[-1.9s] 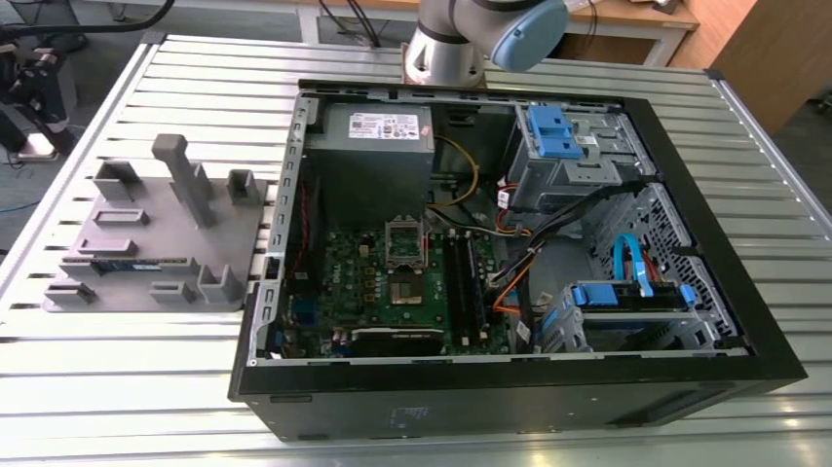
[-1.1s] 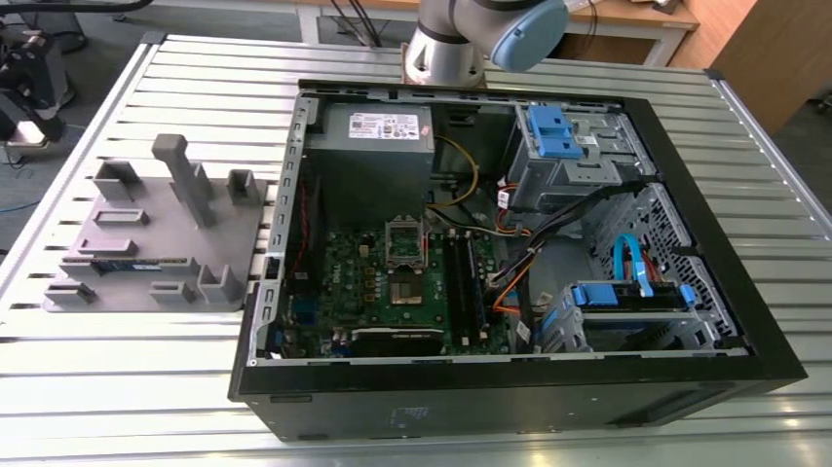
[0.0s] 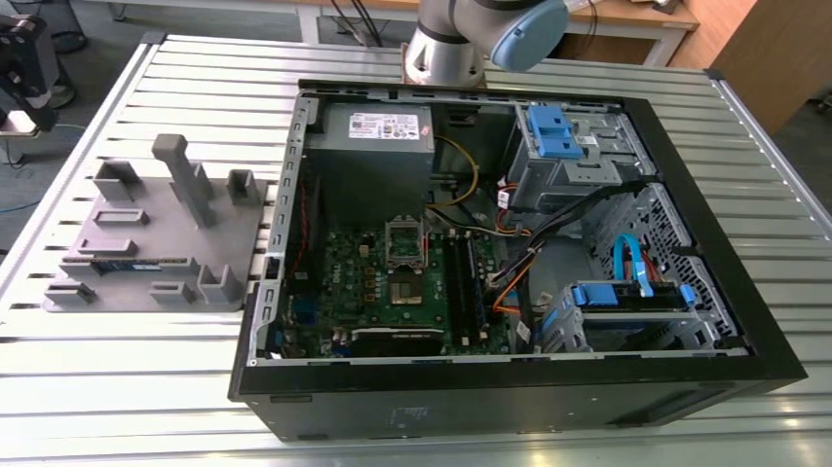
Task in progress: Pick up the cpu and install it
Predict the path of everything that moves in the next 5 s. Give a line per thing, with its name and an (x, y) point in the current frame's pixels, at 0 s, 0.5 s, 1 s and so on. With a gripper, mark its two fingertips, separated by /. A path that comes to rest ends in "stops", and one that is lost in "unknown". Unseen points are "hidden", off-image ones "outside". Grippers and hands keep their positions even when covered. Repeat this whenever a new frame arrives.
square silver CPU chip: (17, 123) (17, 123) (21, 123) (26, 123) (36, 124) (47, 124) (57, 124) (68, 125) (79, 125) (90, 125) (99, 126)
gripper: (53, 135)/(11, 136) (53, 135)/(11, 136) (55, 135)/(13, 136) (61, 135)/(19, 136) (69, 135)/(27, 136) (78, 136)/(36, 136) (88, 136)/(46, 136) (99, 136)/(57, 136) (110, 136)/(68, 136) (120, 136)/(78, 137) (131, 136)/(90, 137)

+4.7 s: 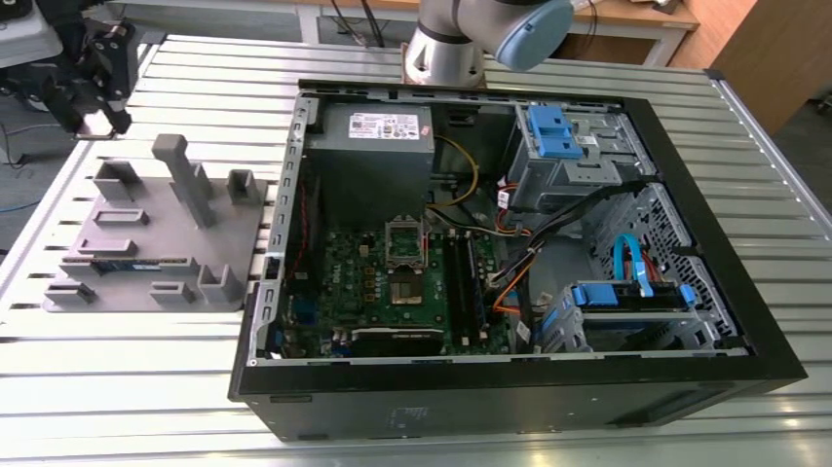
square silver CPU chip: (95, 126) (101, 126) (106, 126) (108, 126) (110, 126) (111, 126) (112, 126) (122, 126) (132, 127) (142, 127) (153, 127)
gripper: (124, 136)/(83, 137) (134, 136)/(93, 137) (135, 136)/(94, 137) (137, 136)/(95, 137) (138, 136)/(96, 137) (140, 136)/(98, 137) (140, 136)/(99, 137) (145, 136)/(104, 137) (154, 137)/(113, 137) (166, 137)/(125, 137) (178, 137)/(137, 138)

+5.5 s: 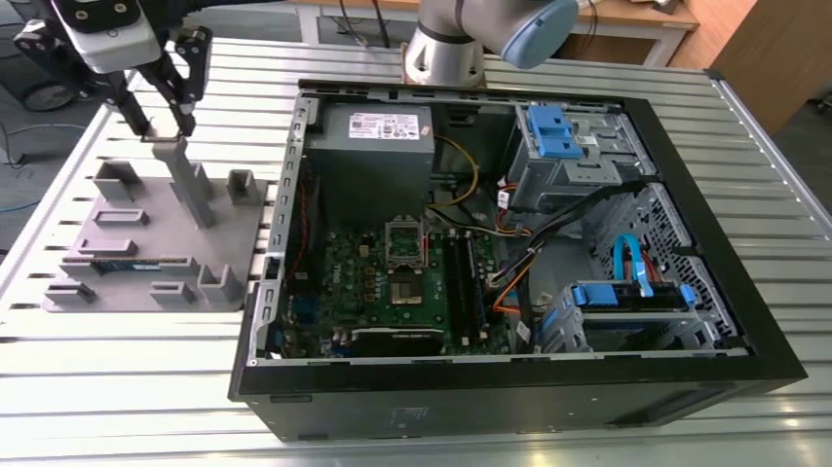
square silver CPU chip: (164, 128) (174, 128) (186, 129) (198, 129) (210, 130) (222, 131) (241, 131) (260, 132) (280, 133) (295, 134) (302, 134)
gripper: (188, 137)/(148, 138) (199, 137)/(159, 138) (210, 137)/(170, 138) (220, 138)/(180, 138) (230, 138)/(191, 138) (245, 138)/(205, 139) (262, 138)/(223, 139) (282, 139)/(243, 139) (301, 139)/(262, 140) (320, 139)/(281, 140) (324, 140)/(285, 140)

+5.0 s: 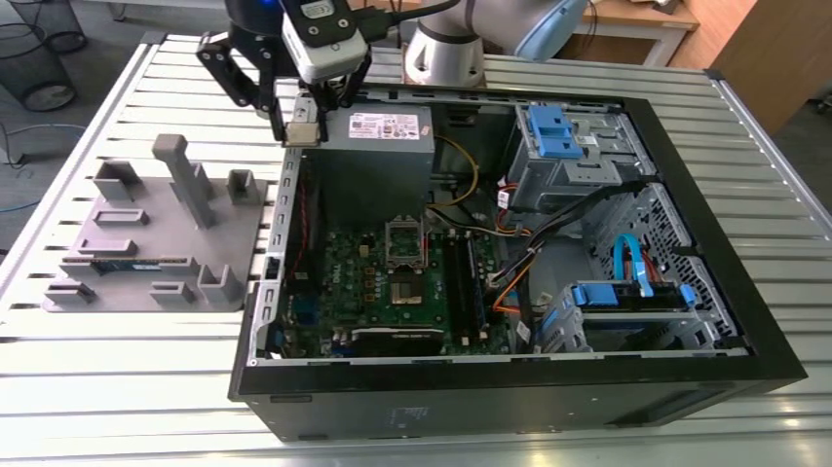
square silver CPU chip: (302, 134) (302, 134) (304, 134) (307, 134) (310, 134) (313, 134) (316, 135) (319, 135) (323, 135) stops
gripper: (324, 140)/(285, 140) (325, 140)/(287, 140) (327, 140)/(288, 140) (330, 140)/(291, 140) (333, 140)/(294, 140) (335, 140)/(297, 140) (338, 140)/(300, 140) (341, 140)/(303, 140) (345, 140)/(306, 140) stops

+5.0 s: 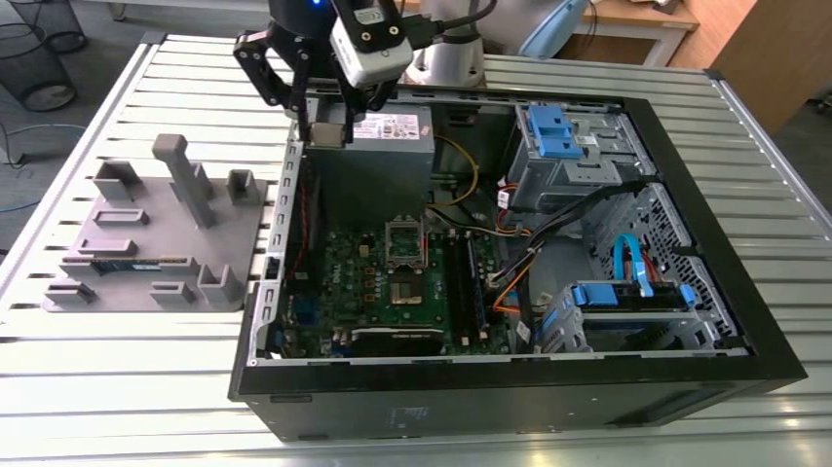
square silver CPU chip: (326, 135) (326, 135) (327, 136) (331, 139) (335, 143) (341, 147) (351, 152) (361, 157) (371, 161) (378, 165) (380, 169)
gripper: (349, 141)/(310, 140) (349, 141)/(310, 140) (349, 141)/(311, 140) (353, 143)/(315, 142) (355, 147)/(317, 146) (361, 151)/(323, 150) (372, 156)/(334, 155) (382, 160)/(344, 159) (392, 165)/(354, 164) (400, 168)/(362, 167) (402, 172)/(364, 171)

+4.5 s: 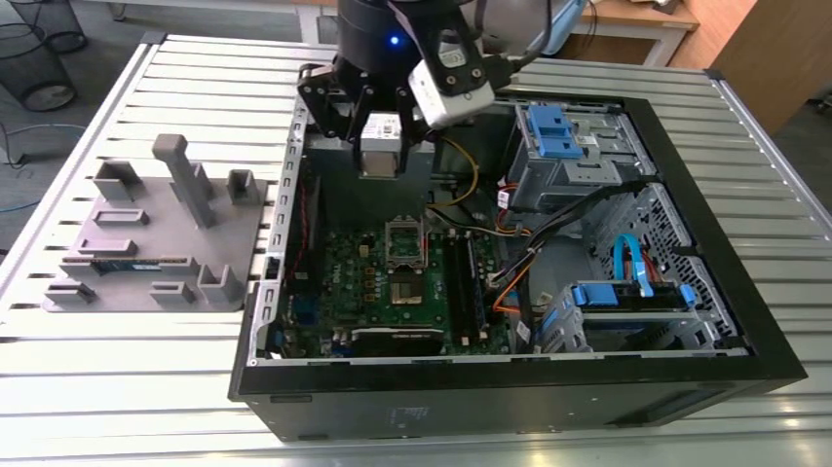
square silver CPU chip: (378, 165) (380, 169) (382, 173) (386, 179) (392, 185) (397, 190) (401, 196) (406, 202) stops
gripper: (400, 168)/(362, 167) (402, 172)/(364, 171) (404, 176)/(366, 176) (407, 181)/(369, 181) (412, 187)/(375, 187) (420, 192)/(382, 192) (425, 197)/(388, 198) (427, 204)/(390, 205) (428, 208)/(391, 209) stops

